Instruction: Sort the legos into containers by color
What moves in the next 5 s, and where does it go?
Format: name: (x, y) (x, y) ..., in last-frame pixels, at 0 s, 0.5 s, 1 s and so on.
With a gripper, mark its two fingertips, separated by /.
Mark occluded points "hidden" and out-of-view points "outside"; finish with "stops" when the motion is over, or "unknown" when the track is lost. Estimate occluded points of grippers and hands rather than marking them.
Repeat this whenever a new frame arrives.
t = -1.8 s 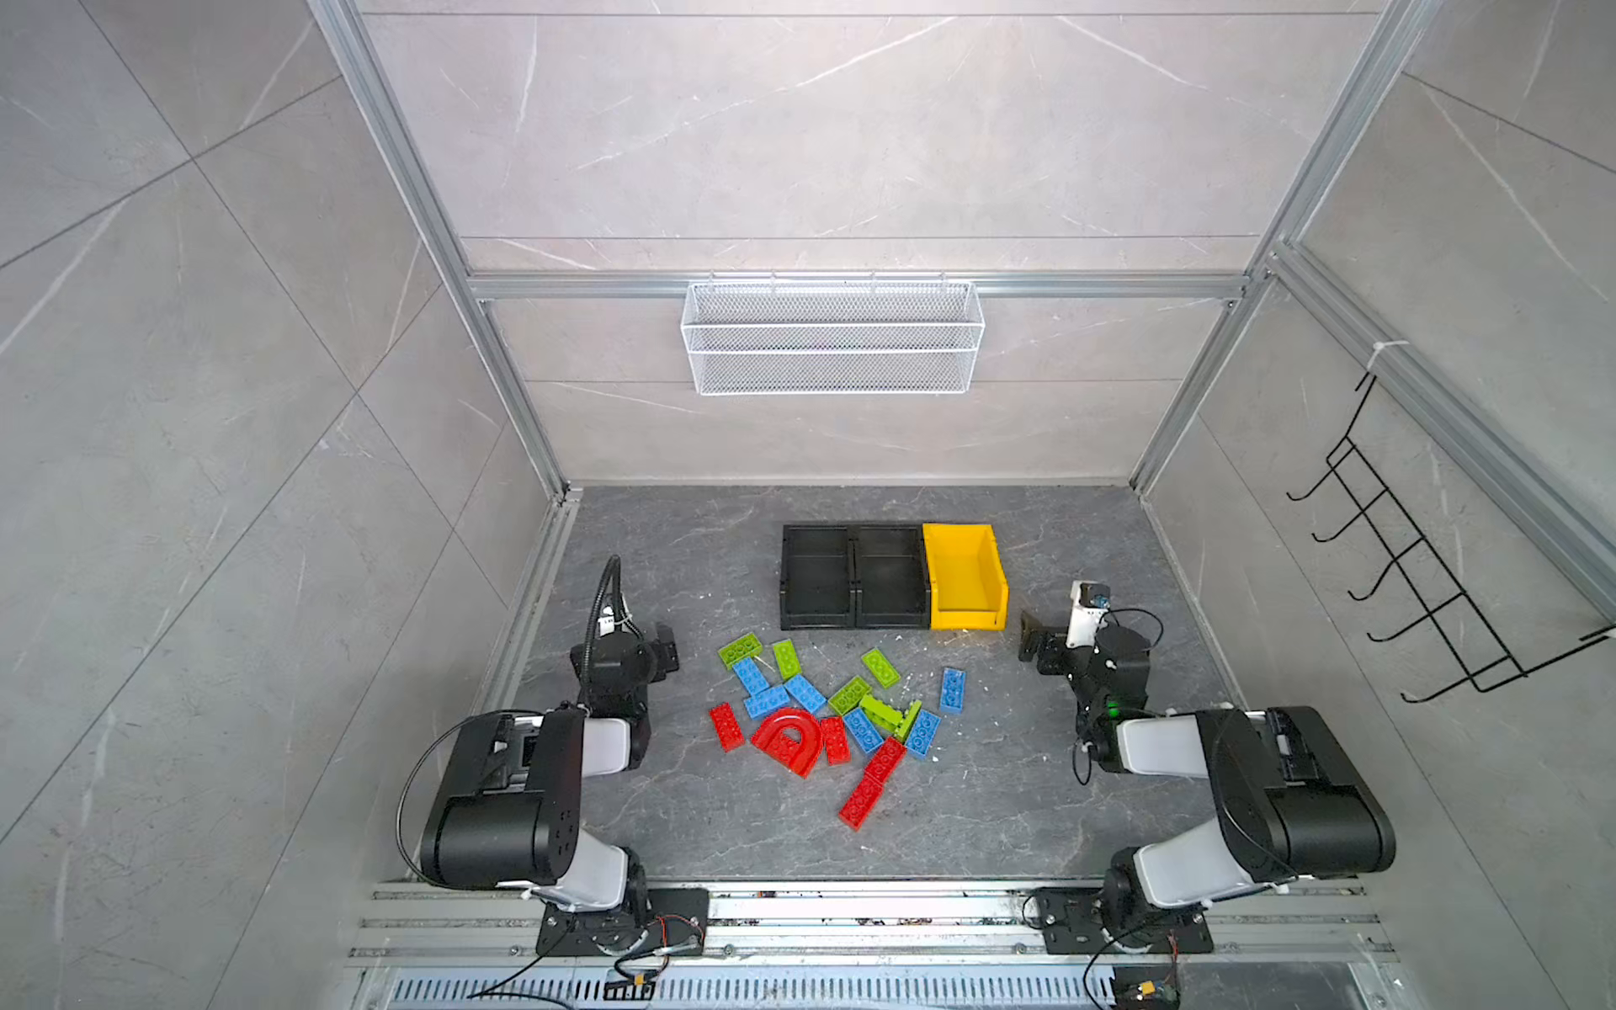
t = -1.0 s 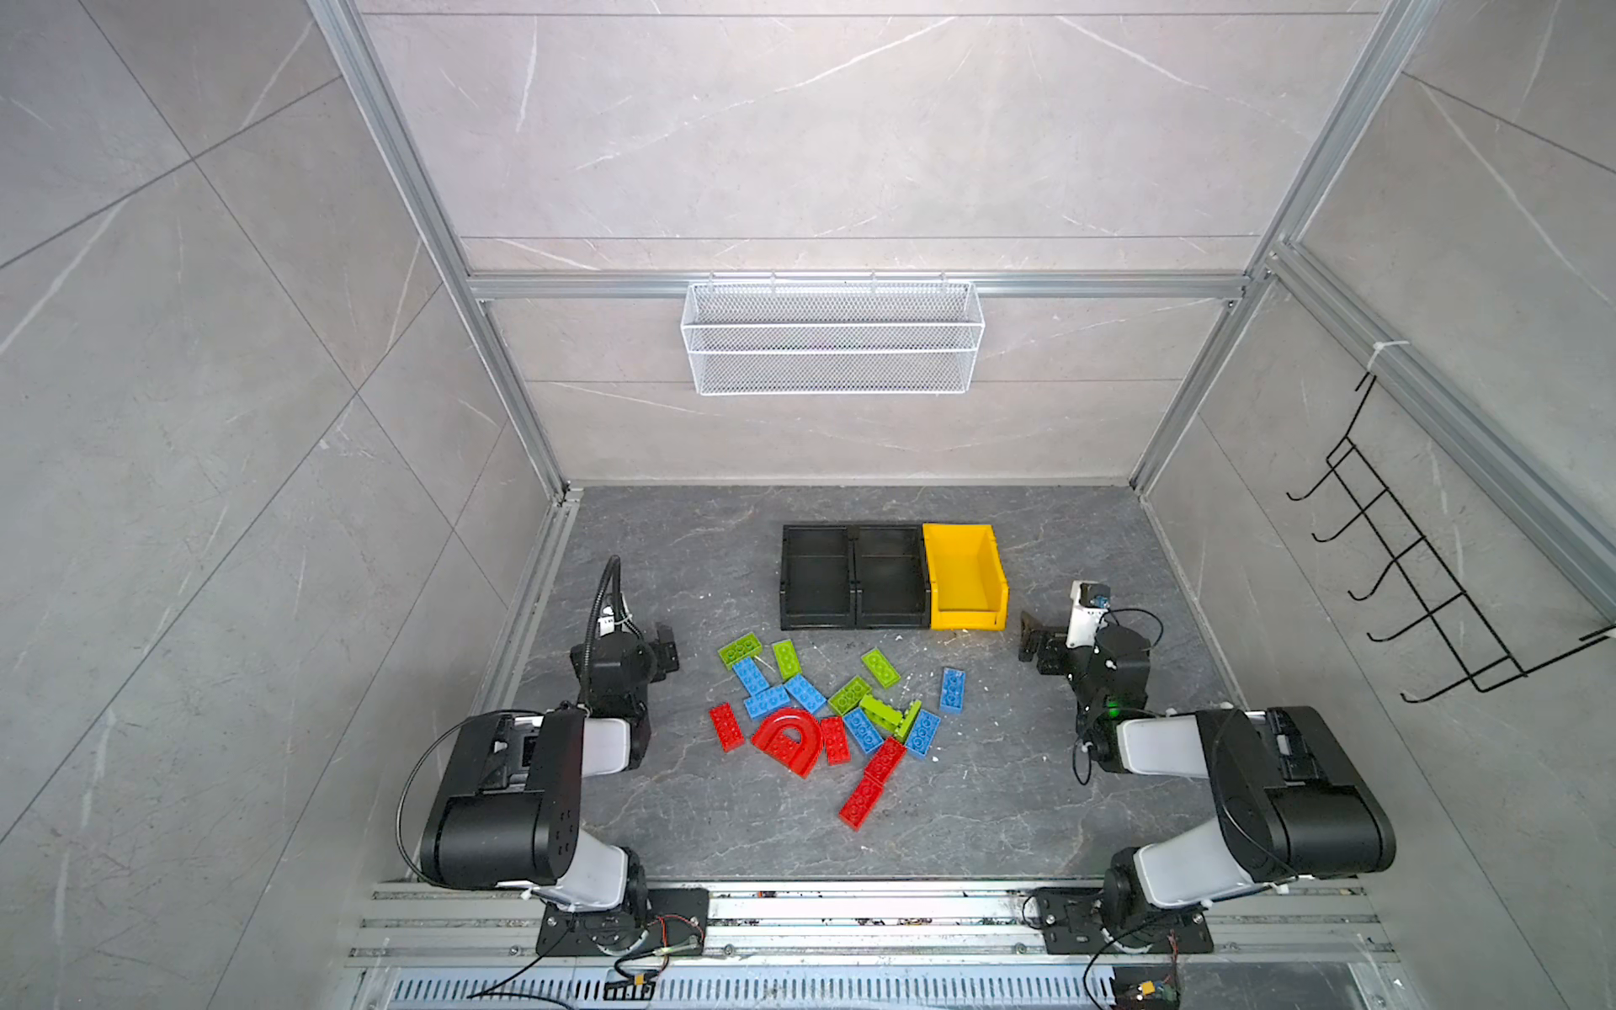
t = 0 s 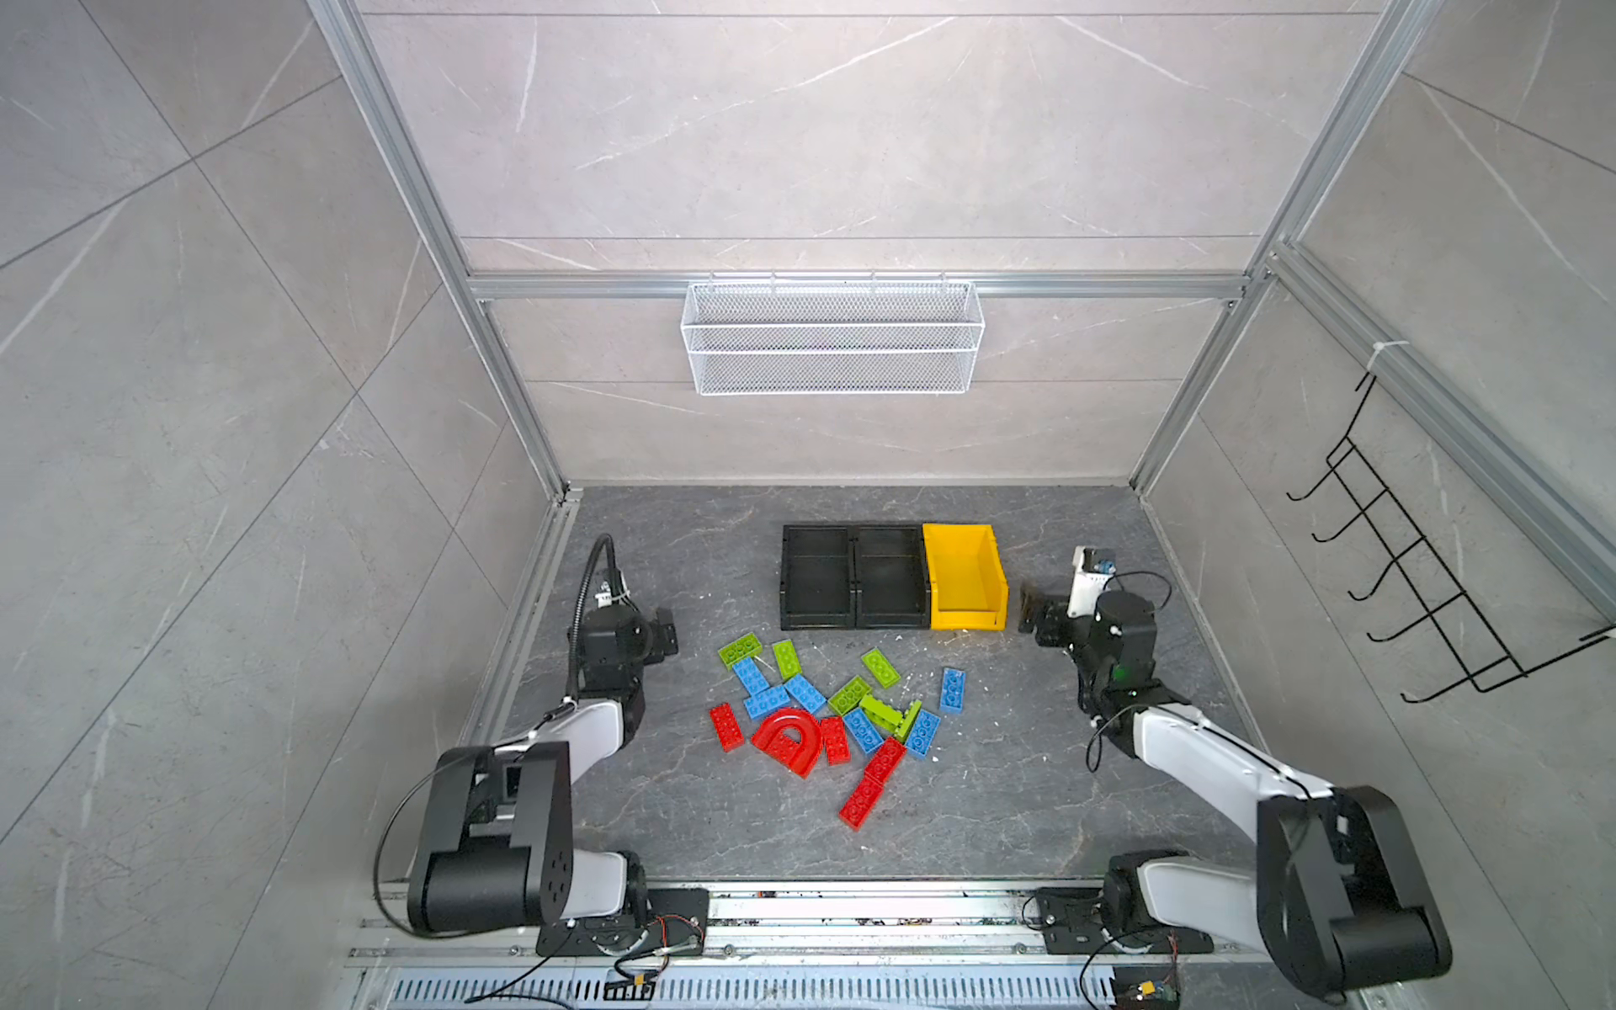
blue lego brick: (952, 687) (953, 688) (954, 689) (964, 680) (974, 617) (971, 577) (955, 593) stops
left gripper: (639, 616)/(667, 609) (684, 631)/(698, 611) (729, 646)/(730, 613) (746, 653)/(741, 612) stops
right gripper: (1023, 626)/(1025, 586) (990, 654)/(1000, 629) (957, 681)/(975, 672) (954, 681)/(974, 679) (964, 615)/(984, 613) (961, 574)/(981, 572) (947, 585)/(975, 586) (936, 671)/(951, 649) (922, 729)/(936, 704) (923, 741)/(938, 722) (936, 732)/(946, 711)

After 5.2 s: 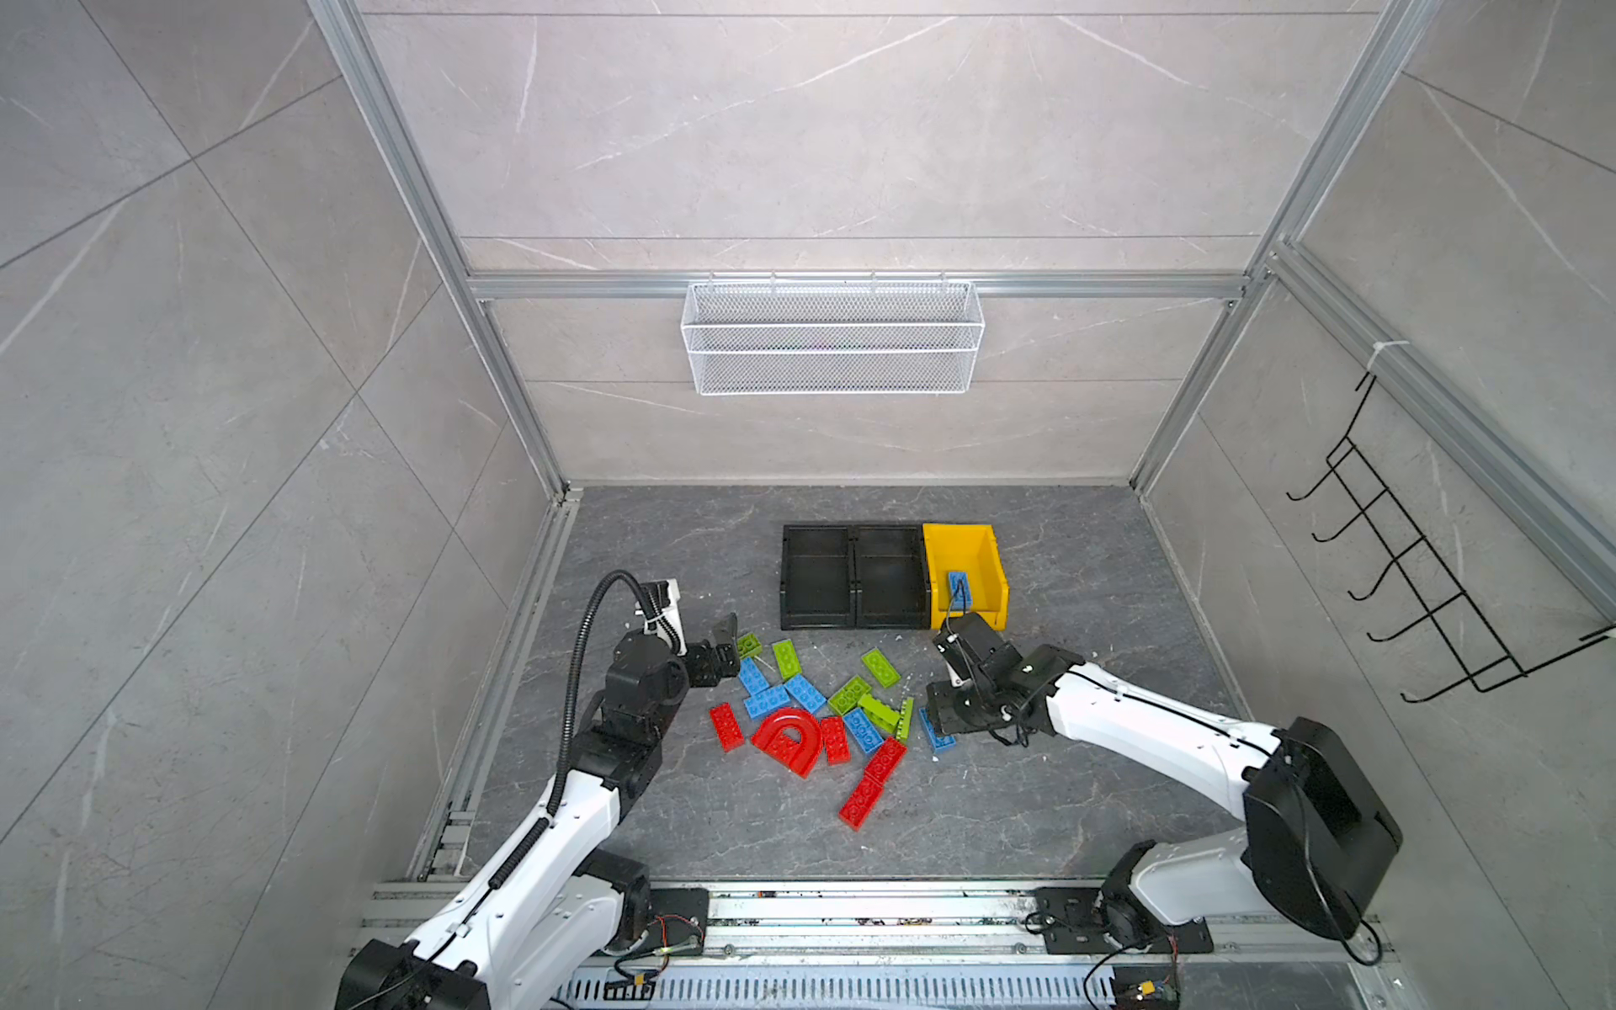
blue lego brick: (934, 730) (939, 730) (942, 725) (968, 654) (970, 571) stops
right gripper: (932, 722)/(947, 712) (927, 735)/(949, 725) (929, 730)/(952, 720) (958, 658)/(978, 652) (960, 571)/(980, 568) (952, 558)/(980, 561) (952, 621)/(972, 621) (906, 692)/(917, 667) (898, 709)/(917, 700) (909, 716)/(929, 711) (908, 723)/(928, 718)

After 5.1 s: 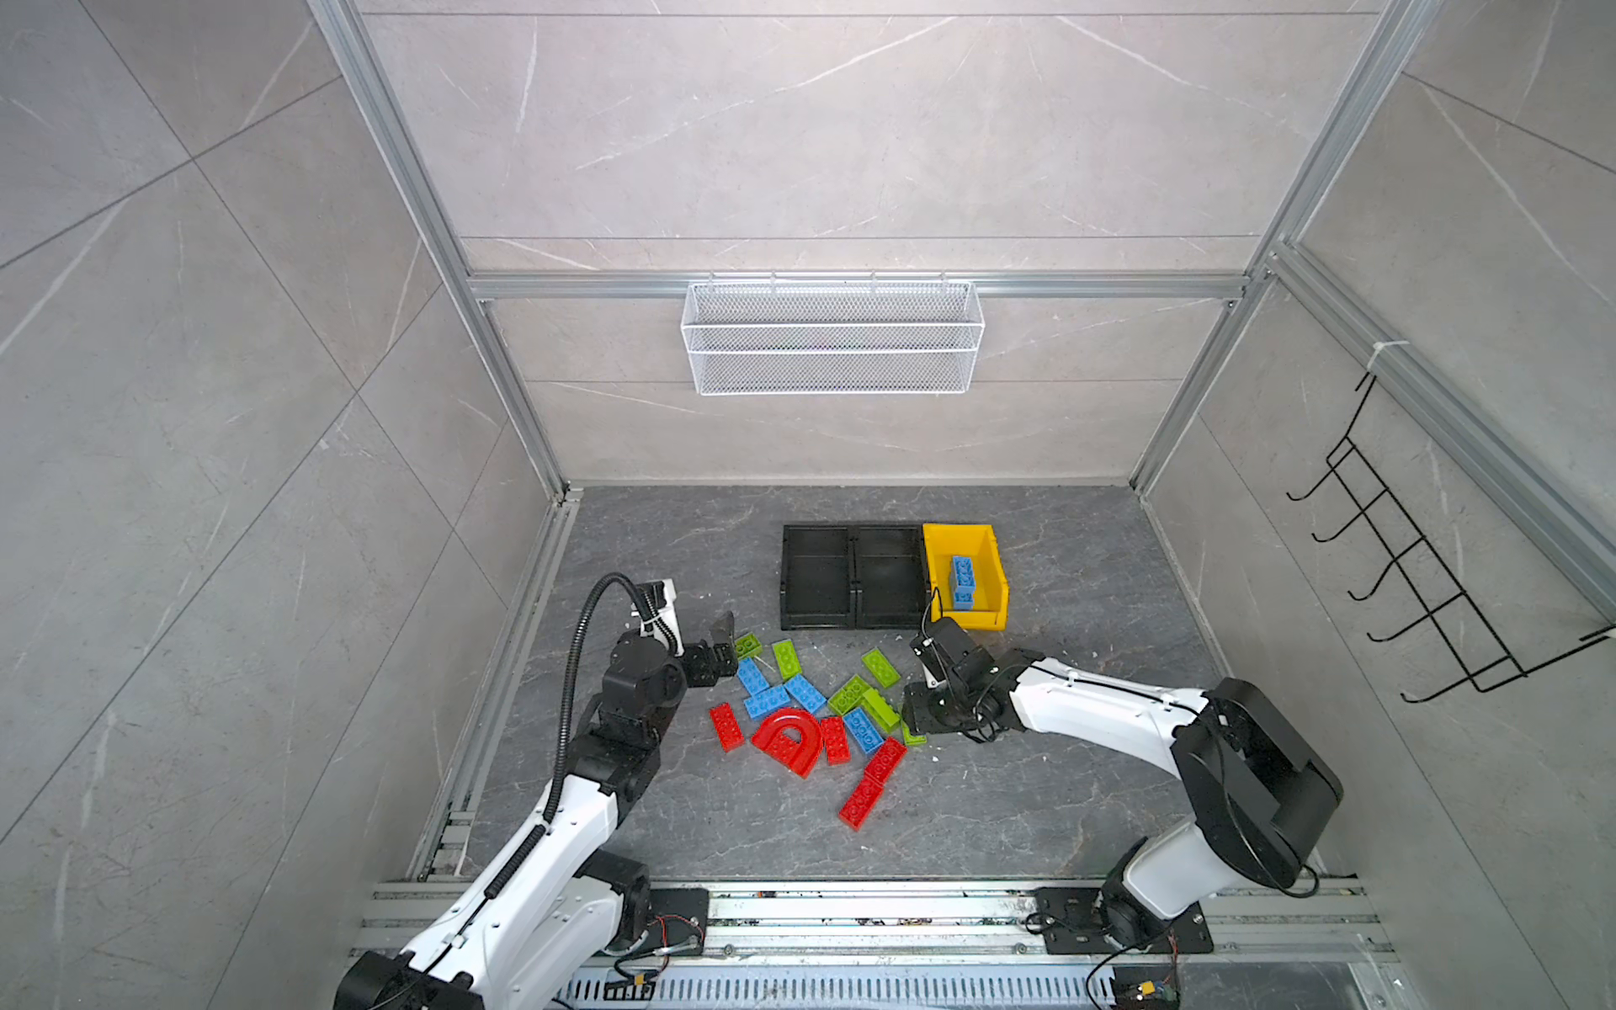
green lego brick: (914, 727) (917, 725) (926, 727) (925, 727) (927, 722) (921, 672) (901, 593) (881, 582) stops
right gripper: (906, 725)/(927, 720) (905, 725)/(928, 720) (913, 724)/(937, 719) (912, 724)/(937, 718) (913, 722)/(937, 715) (909, 672)/(931, 665) (891, 593)/(912, 587) (872, 569)/(898, 564) (872, 624)/(893, 608) (875, 673)/(890, 649) (883, 678)/(897, 656)

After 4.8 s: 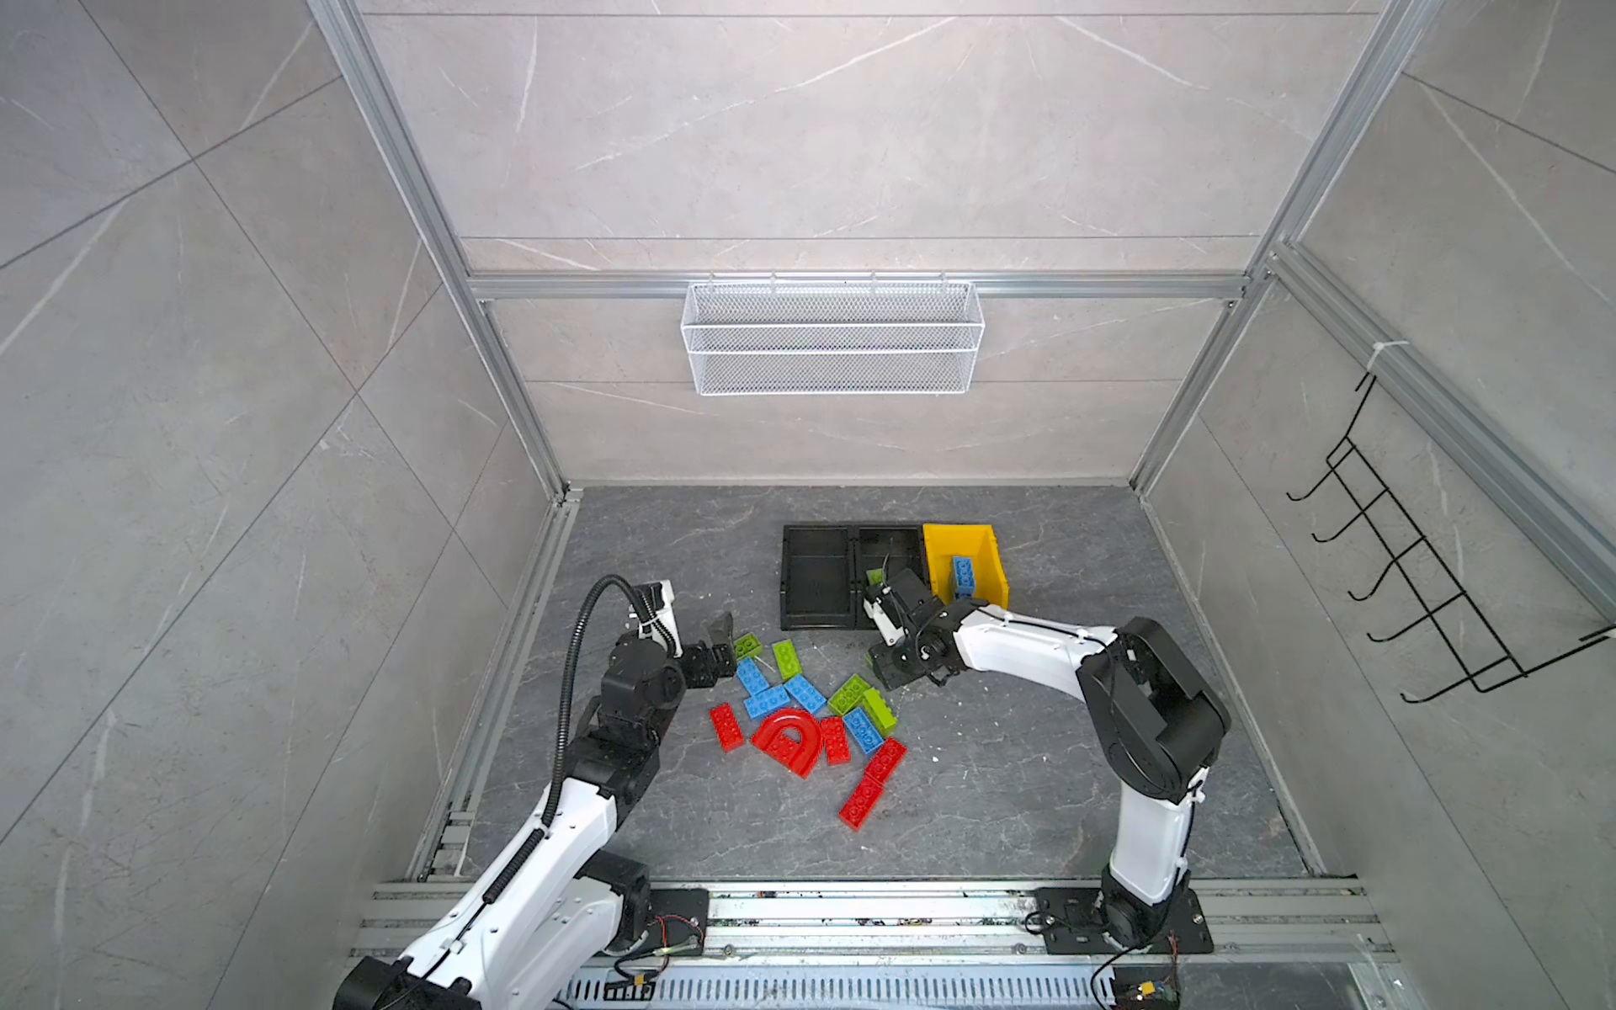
green lego brick: (881, 667) (894, 669) (913, 671) (902, 599) (897, 567) (904, 598) stops
green lego brick: (879, 710) (879, 710) (879, 710) (879, 710) (879, 710) (879, 710) (879, 710) (880, 710) (885, 705) (903, 682) (922, 660)
right gripper: (879, 677)/(891, 654) (889, 679)/(904, 659) (908, 682)/(923, 661) (900, 609)/(915, 591) (892, 578)/(907, 560) (894, 581)/(912, 561) (907, 627)/(922, 600) (888, 671)/(906, 652) (877, 703)/(897, 690) (897, 683)/(915, 668) (916, 663)/(933, 646)

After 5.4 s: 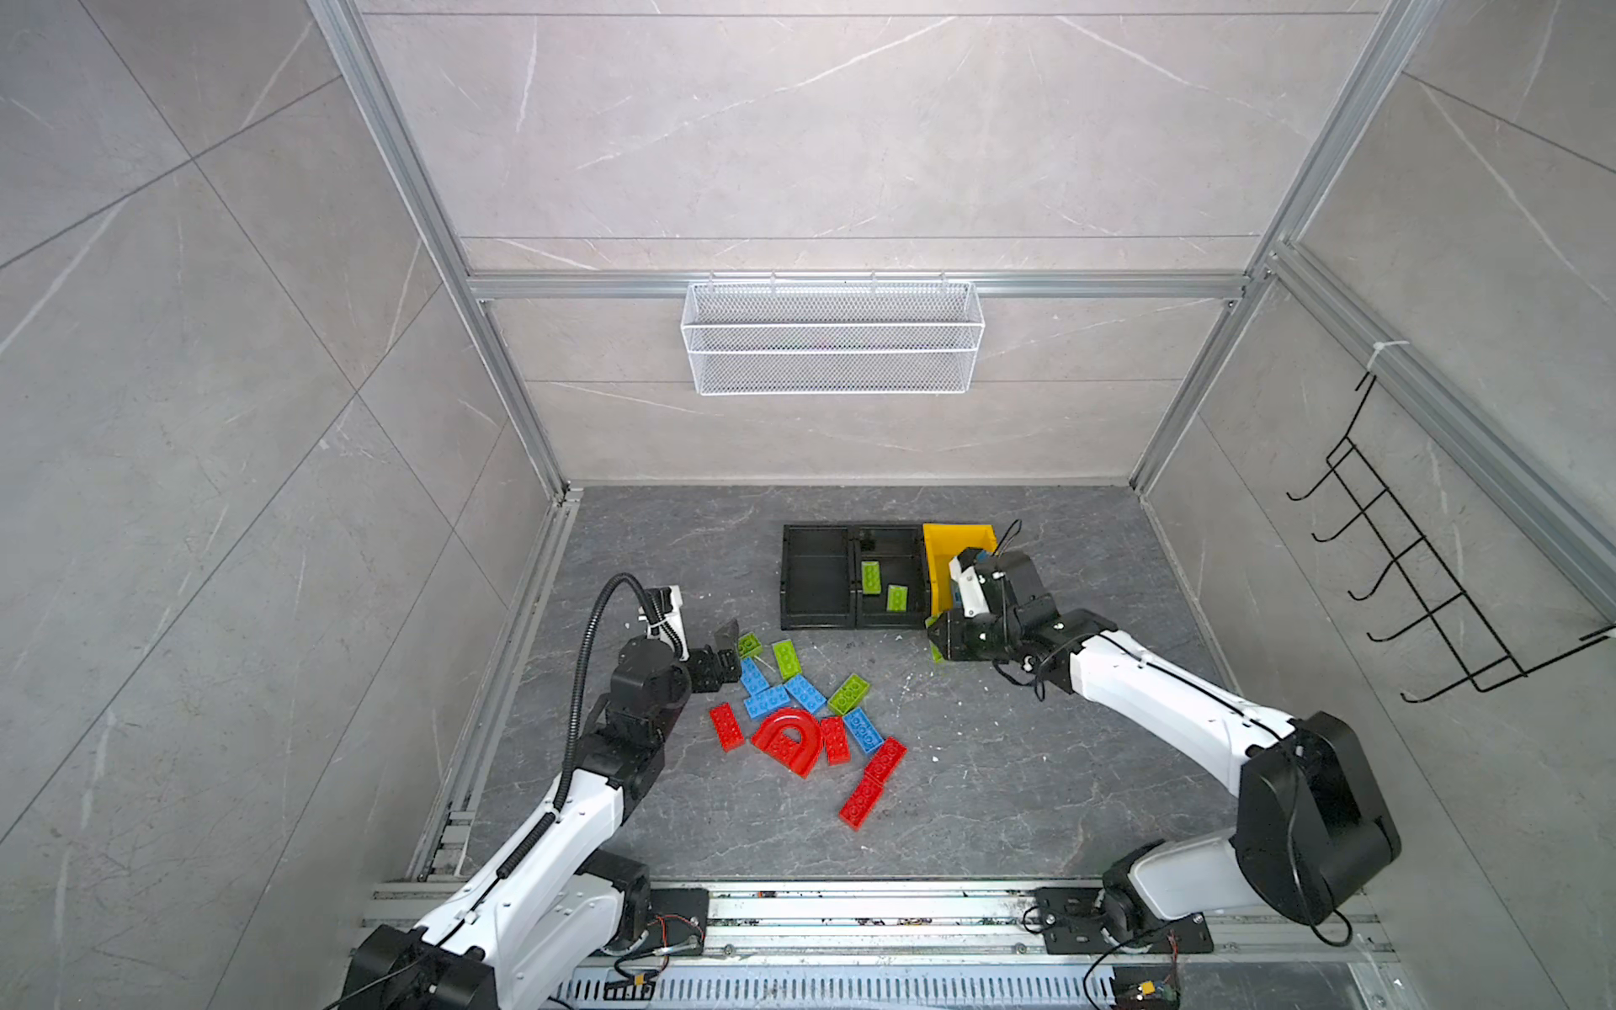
green lego brick: (937, 641) (924, 573) (906, 568) stops
blue lego brick: (861, 730) (861, 730) (861, 730) (861, 730) (861, 730) (861, 730) (861, 730) (860, 731) (859, 732) (894, 671) (944, 597)
right gripper: (932, 646)/(947, 629) (919, 578)/(935, 562) (899, 571)/(916, 556) (891, 573)/(909, 555) (886, 610)/(903, 589) (880, 647)/(898, 622) (855, 695)/(876, 676) (852, 713)/(872, 696) (849, 730)/(869, 717) (886, 672)/(904, 659) (937, 595)/(956, 586)

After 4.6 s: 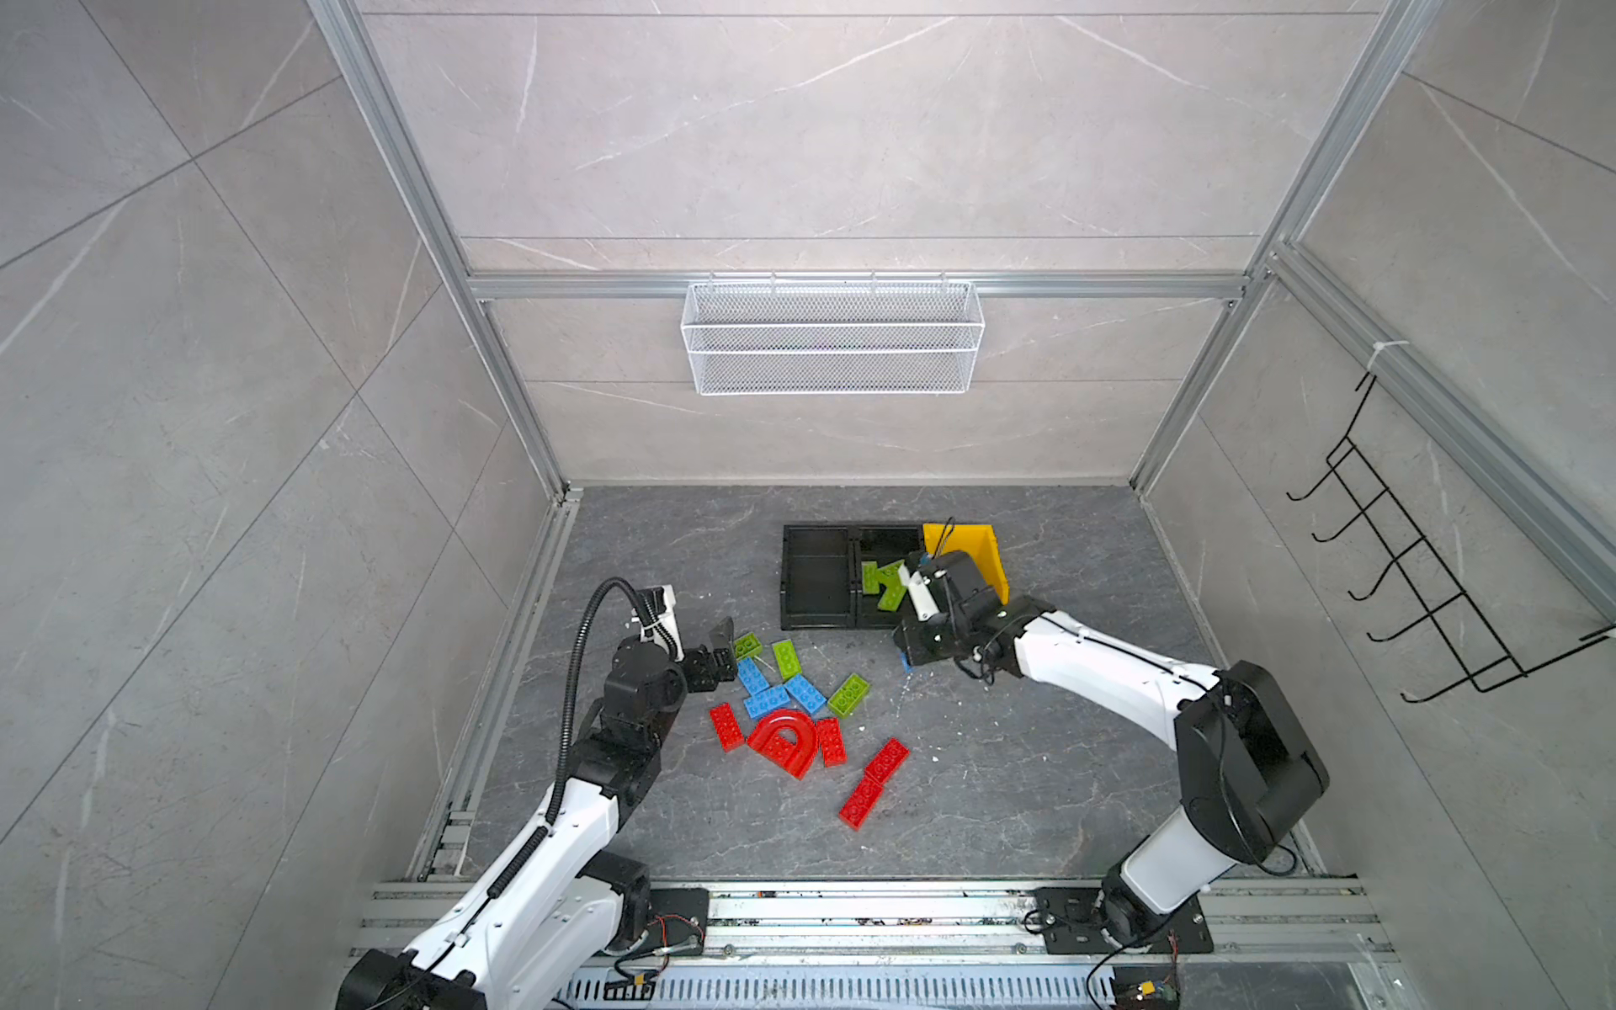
blue lego brick: (906, 649) (958, 578) (962, 559) (949, 578) stops
right gripper: (899, 649)/(917, 636) (950, 575)/(970, 567) (953, 559)/(973, 554) (945, 556)/(972, 555) (915, 683)/(934, 665) (887, 759)/(901, 732) (864, 758)/(883, 739) (862, 754)/(885, 742) (866, 754)/(890, 752) stops

